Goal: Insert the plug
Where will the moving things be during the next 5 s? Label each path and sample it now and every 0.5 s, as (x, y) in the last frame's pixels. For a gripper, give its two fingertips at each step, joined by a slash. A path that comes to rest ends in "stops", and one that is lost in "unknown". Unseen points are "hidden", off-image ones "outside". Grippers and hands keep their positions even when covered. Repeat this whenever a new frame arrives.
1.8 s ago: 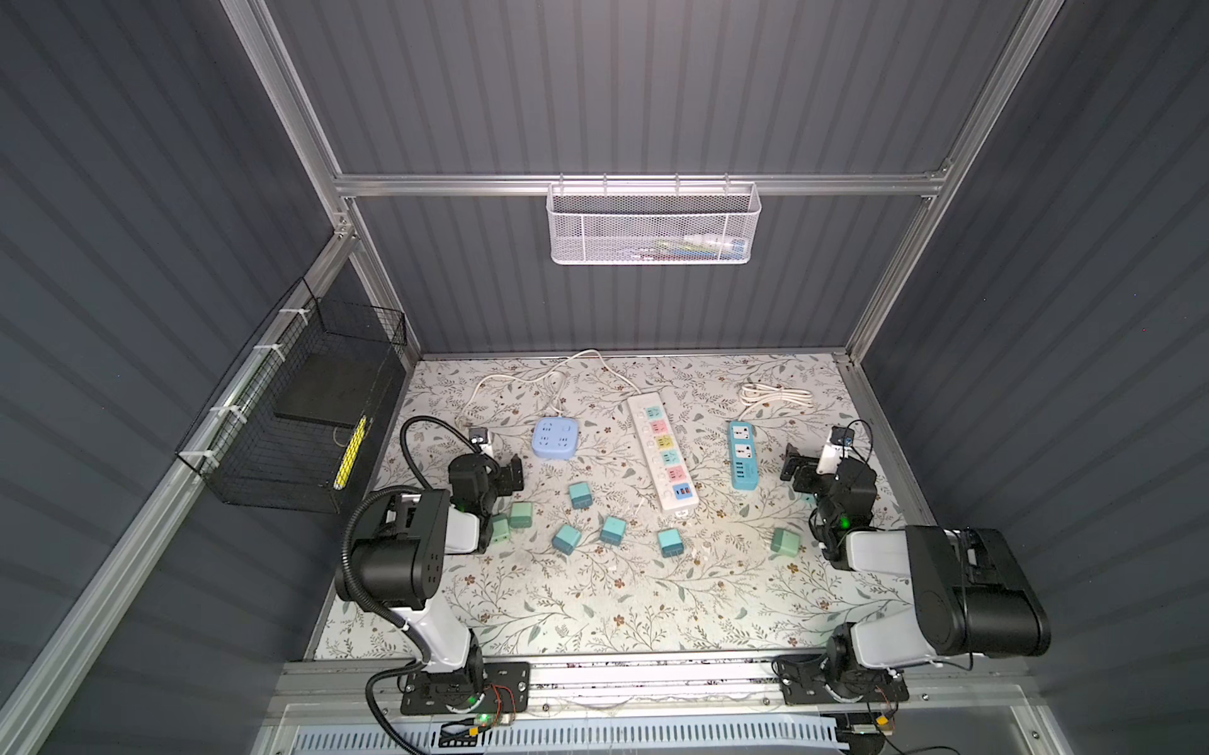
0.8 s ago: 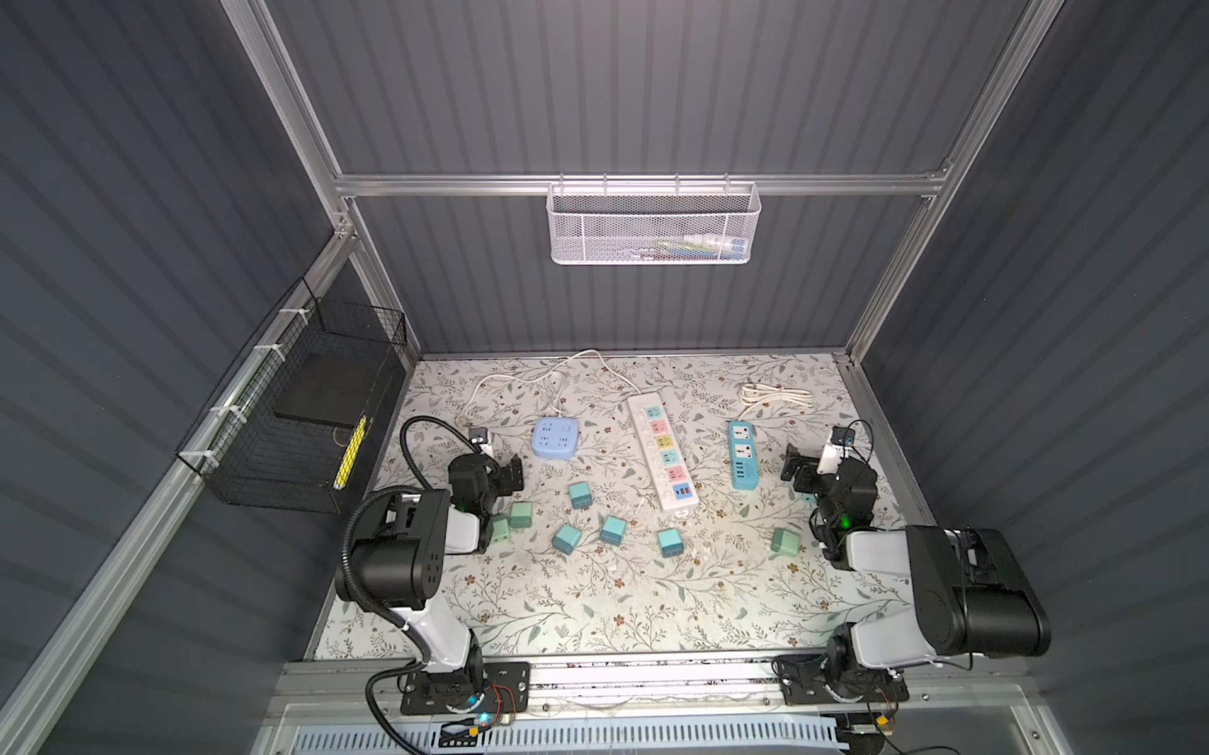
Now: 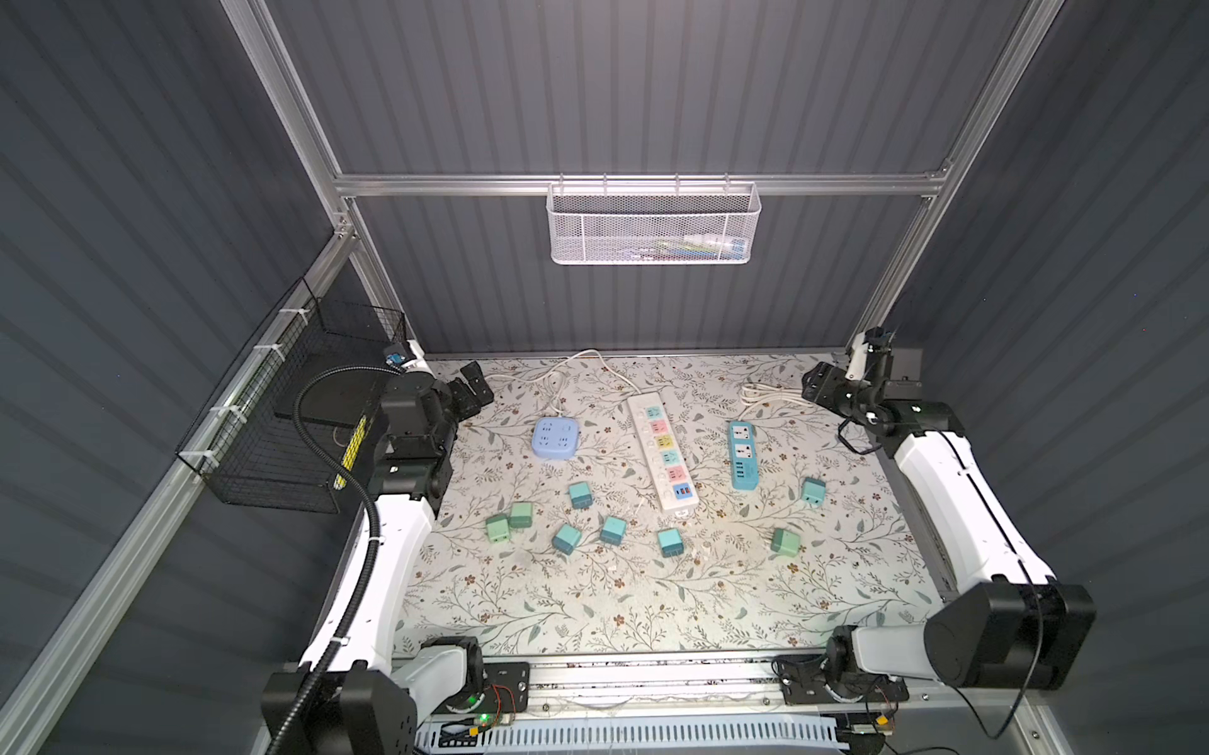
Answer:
white power strip: (661, 451) (661, 451) (661, 451) (661, 451) (664, 458) (670, 470) stops
robot's left gripper: (429, 387)/(477, 365) (523, 399)/(562, 386) (551, 412)/(587, 401) (557, 415)/(592, 403) (556, 426)/(591, 413) (553, 449)/(591, 439) (571, 485)/(608, 482) (563, 496)/(597, 494) (560, 506)/(587, 505) stops
robot's right gripper: (803, 377)/(837, 392) (667, 440)/(711, 434) (640, 470)/(680, 457) (646, 474)/(686, 460) (652, 480)/(685, 470) (662, 503)/(697, 491) (669, 471)/(708, 460) (677, 459)/(715, 451) (676, 458)/(714, 451) (683, 448)/(721, 443) (681, 447)/(717, 444)

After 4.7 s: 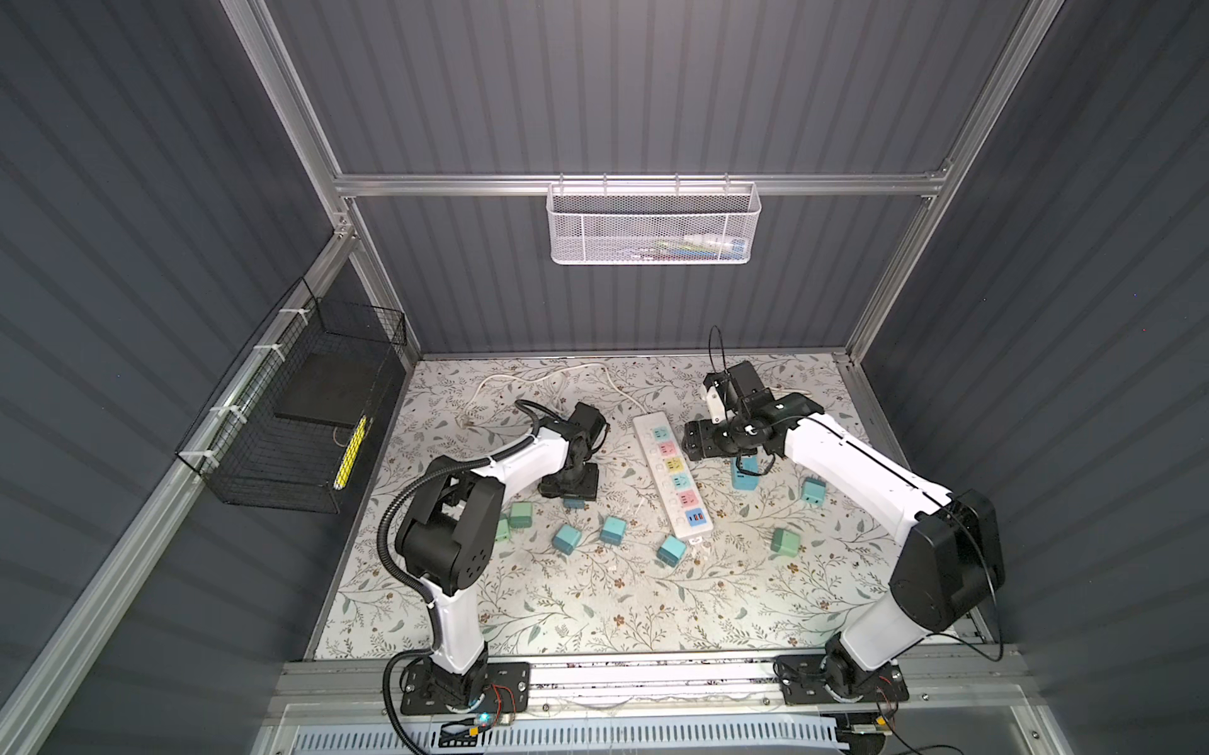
teal cube plug: (576, 496) (576, 496) hidden hidden (628, 437) (641, 436) (647, 435) (657, 425) stops
robot's left gripper: (559, 494)/(588, 496) (561, 498)/(584, 500) (566, 503)/(585, 505) (597, 455)/(615, 460) (623, 431)/(639, 442) (636, 434)/(651, 446) (637, 437)/(652, 449) (573, 406)/(621, 421) (554, 415)/(602, 422) stops
robot's right gripper: (683, 446)/(720, 443) (681, 448)/(716, 445) (681, 447)/(716, 445) (681, 447)/(710, 446) (659, 422)/(677, 421) (637, 428)/(652, 427) (637, 435)/(646, 434) (650, 422)/(661, 419) stops

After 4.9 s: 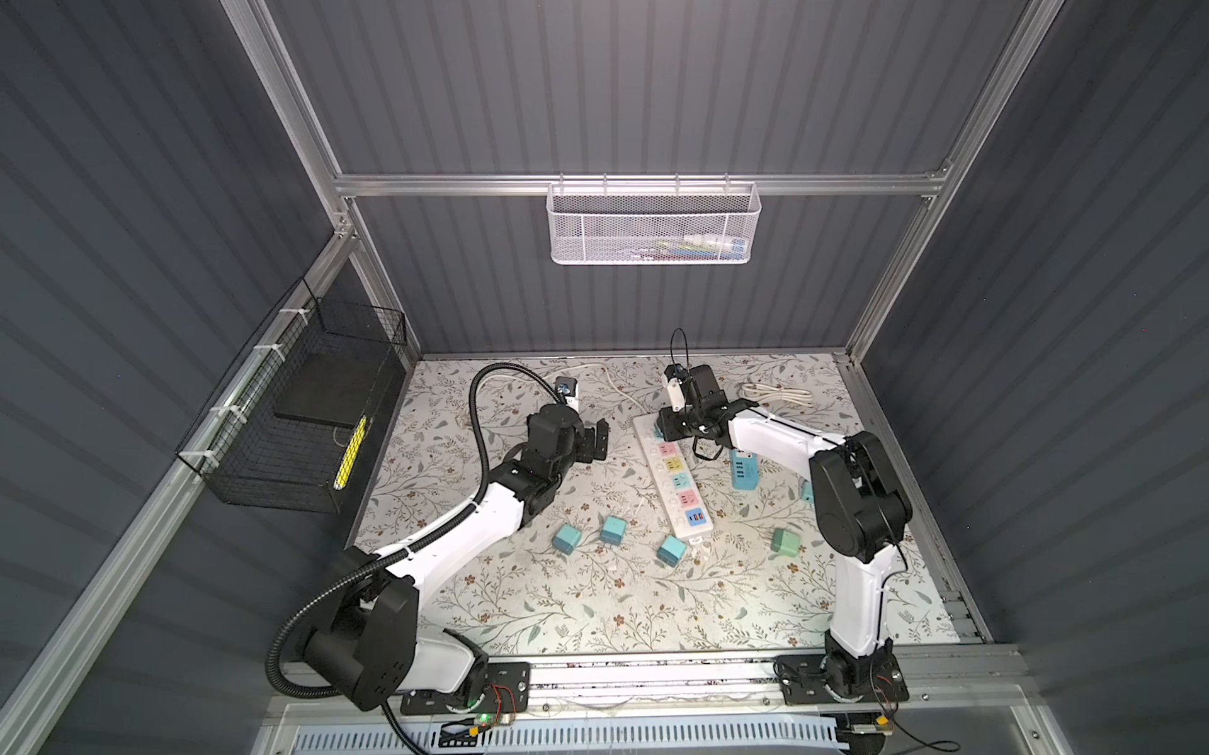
robot's right gripper: (657, 423)/(668, 421) (655, 424)/(665, 422) (654, 424)/(665, 421) (654, 424)/(664, 421) (654, 427)/(664, 423) (652, 428)/(662, 424) (651, 431)/(662, 427) (648, 446)/(670, 440) (657, 424)/(680, 419) (658, 426)/(680, 422) (675, 389)/(720, 387)

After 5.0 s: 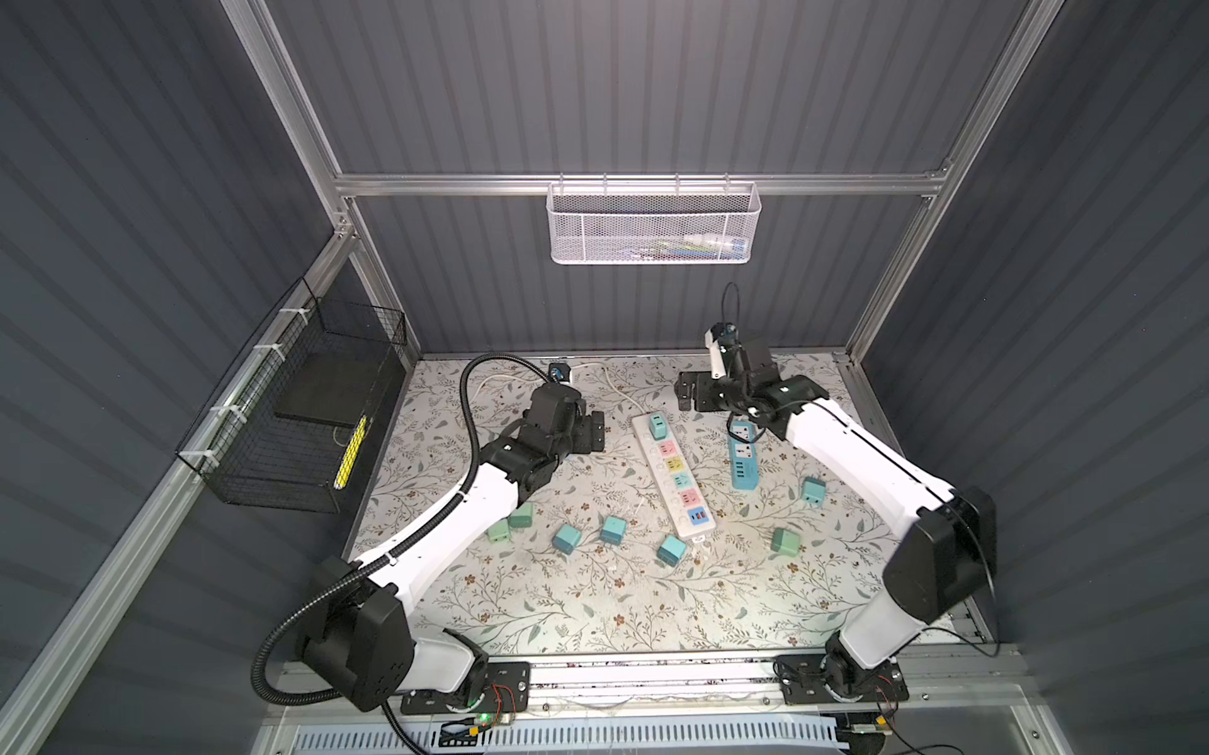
teal cube plug: (612, 530) (612, 530) hidden hidden hidden hidden (657, 447) (667, 448) stops
robot's left gripper: (552, 417)/(599, 419) (572, 509)/(610, 522) (588, 530)/(624, 546) (592, 529)/(620, 543) (600, 529)/(619, 540) (618, 484)/(636, 494) (646, 442)/(663, 457) (657, 441)/(672, 457) (636, 429)/(673, 461) (550, 404)/(597, 405) (553, 411)/(599, 410)
robot's right gripper: (675, 389)/(720, 387) (686, 423)/(707, 424) (683, 430)/(706, 432) (685, 433)/(707, 435) (685, 434)/(708, 436) (689, 431)/(711, 433) (675, 435)/(691, 436) (659, 446)/(671, 446) (662, 445)/(670, 445) stops

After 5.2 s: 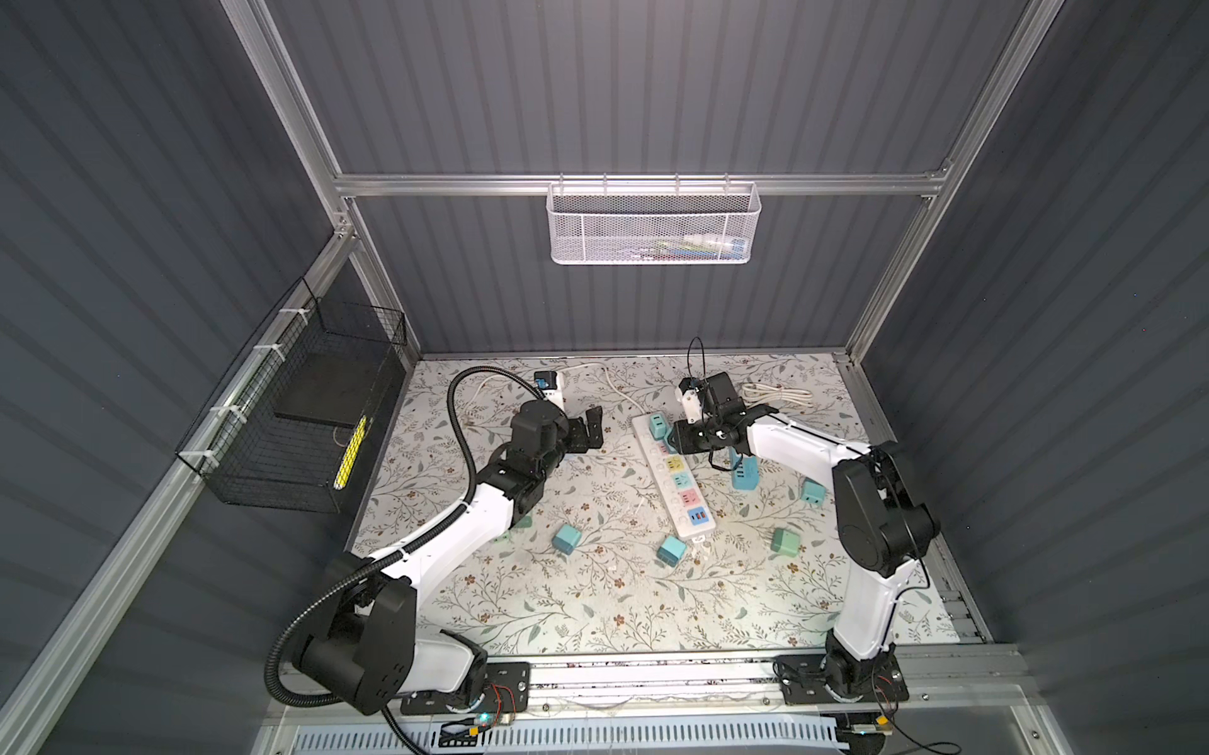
robot's left gripper: (554, 411)/(600, 410) (556, 410)/(602, 410) (557, 411)/(602, 410) (556, 411)/(602, 410) (556, 410)/(602, 410) (556, 410)/(602, 410) (553, 406)/(599, 405) (553, 406)/(599, 405) (543, 408)/(590, 402) (532, 493)/(579, 488) (553, 533)/(595, 530)
robot's right gripper: (668, 441)/(679, 440) (665, 438)/(675, 437) (664, 441)/(675, 439) (660, 444)/(671, 441) (659, 446)/(670, 443) (655, 455)/(676, 450) (655, 436)/(682, 431) (665, 435)/(688, 432) (669, 419)/(700, 415) (684, 438)/(718, 438) (688, 441)/(723, 441)

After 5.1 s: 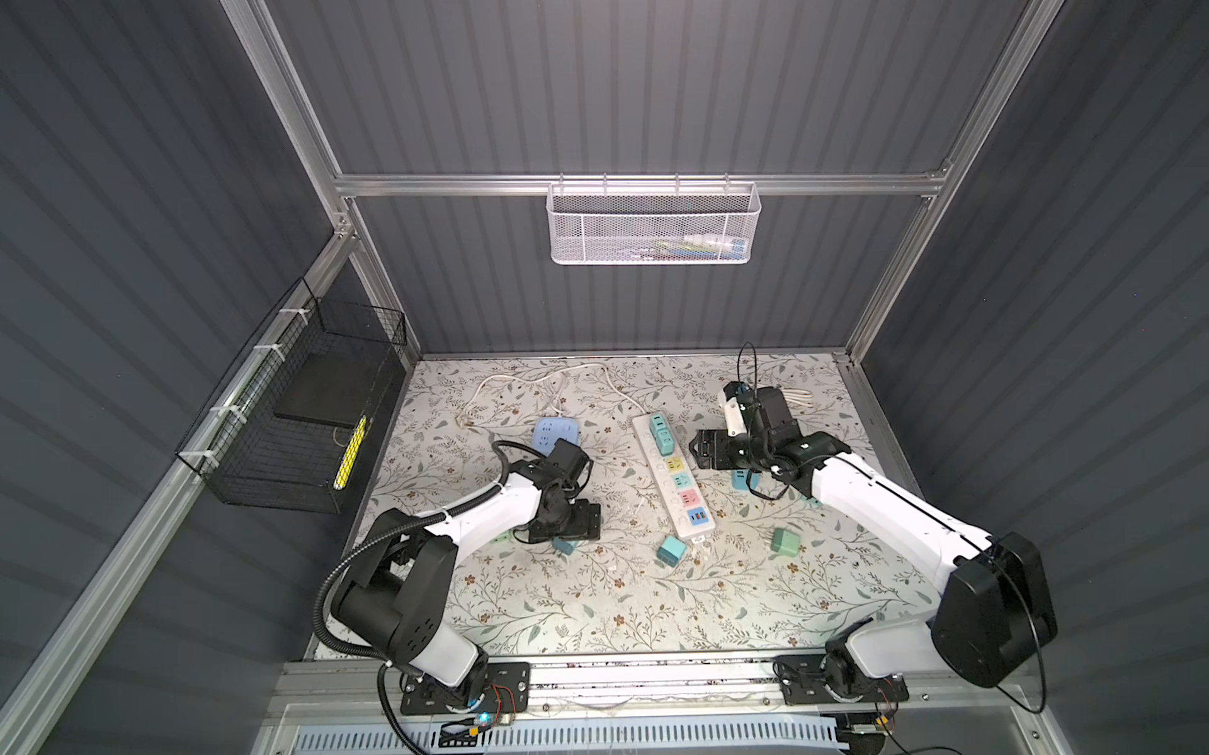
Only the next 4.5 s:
teal cube plug: (567, 540) hidden hidden hidden hidden hidden hidden (660, 440) stops
robot's left gripper: (555, 537)/(597, 534) (569, 546)/(611, 547) (560, 552)/(593, 553) (567, 554)/(594, 556) (572, 552)/(595, 553) (582, 539)/(601, 542) (631, 440)/(648, 451) (651, 434)/(666, 449) stops
robot's right gripper: (690, 447)/(726, 446) (697, 453)/(734, 452) (698, 453)/(730, 452) (697, 458)/(728, 456) (689, 453)/(719, 452) (691, 457)/(721, 455) (694, 446)/(715, 445) (668, 439)/(685, 438) (656, 433)/(665, 433) (655, 438)/(665, 438)

